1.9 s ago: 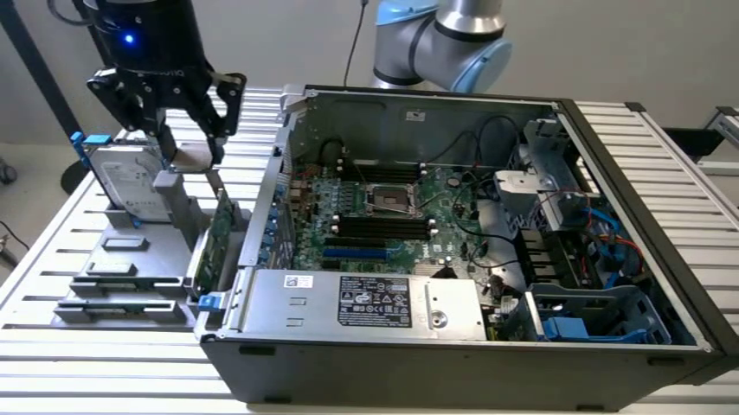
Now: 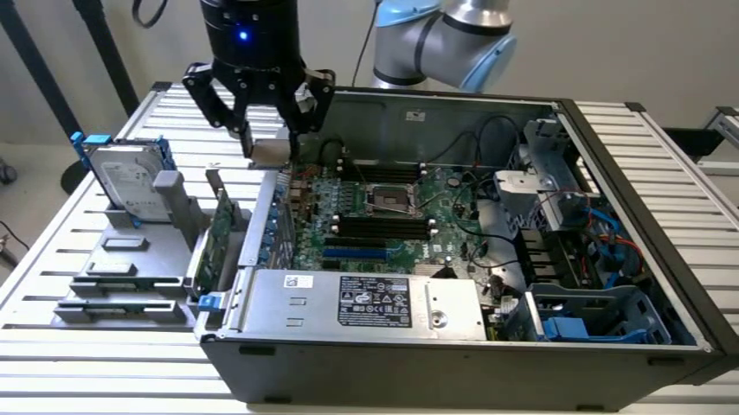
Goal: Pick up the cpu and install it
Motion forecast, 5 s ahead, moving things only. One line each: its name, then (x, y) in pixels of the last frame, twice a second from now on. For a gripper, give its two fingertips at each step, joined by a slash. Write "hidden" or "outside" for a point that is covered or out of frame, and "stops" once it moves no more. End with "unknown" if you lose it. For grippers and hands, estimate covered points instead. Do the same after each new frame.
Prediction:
silver square CPU: (270, 153) (291, 153) (313, 153) (332, 154) (348, 154) (360, 153) (371, 152) (377, 151) (383, 149) (388, 150) (391, 152)
gripper: (296, 153)/(256, 151) (316, 153)/(276, 152) (336, 153)/(297, 152) (354, 154)/(317, 152) (370, 155)/(334, 153) (384, 154)/(349, 153) (389, 152)/(356, 151) (394, 151)/(362, 149) (400, 150)/(368, 149) (406, 150)/(376, 149) (407, 155)/(378, 154)

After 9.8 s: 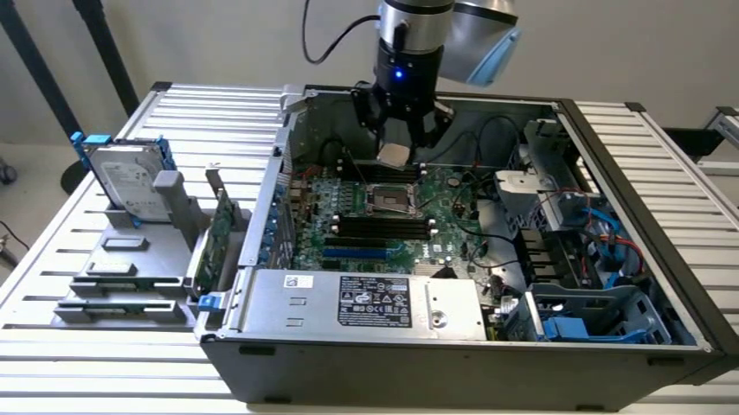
gripper: (410, 162)/(382, 153) (410, 162)/(383, 152) (410, 163)/(385, 152) (410, 164)/(386, 151) (410, 165)/(387, 151) (410, 167)/(389, 152) (409, 168)/(390, 152) (409, 170)/(392, 153) stops

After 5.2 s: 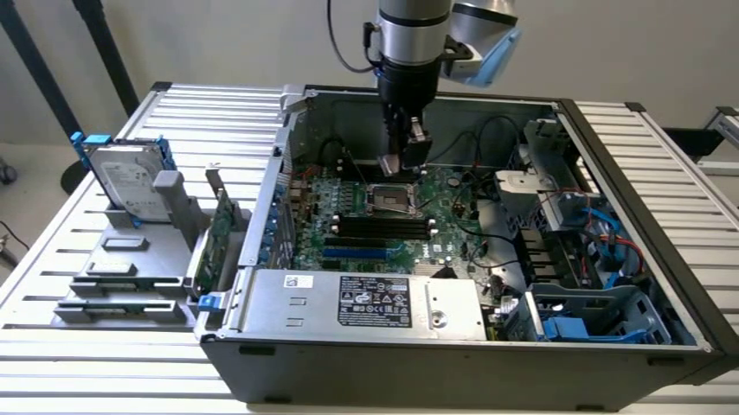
silver square CPU: (395, 165) (395, 166) (395, 167) (393, 171) (392, 174) (391, 178) (390, 181) (389, 185) (389, 188) stops
gripper: (406, 176)/(397, 158) (405, 178)/(398, 159) (403, 181)/(399, 162) (401, 186)/(398, 166) (395, 190)/(393, 171) (390, 194)/(388, 175) (390, 198)/(388, 178) (390, 200)/(389, 180) (394, 201)/(392, 182) stops

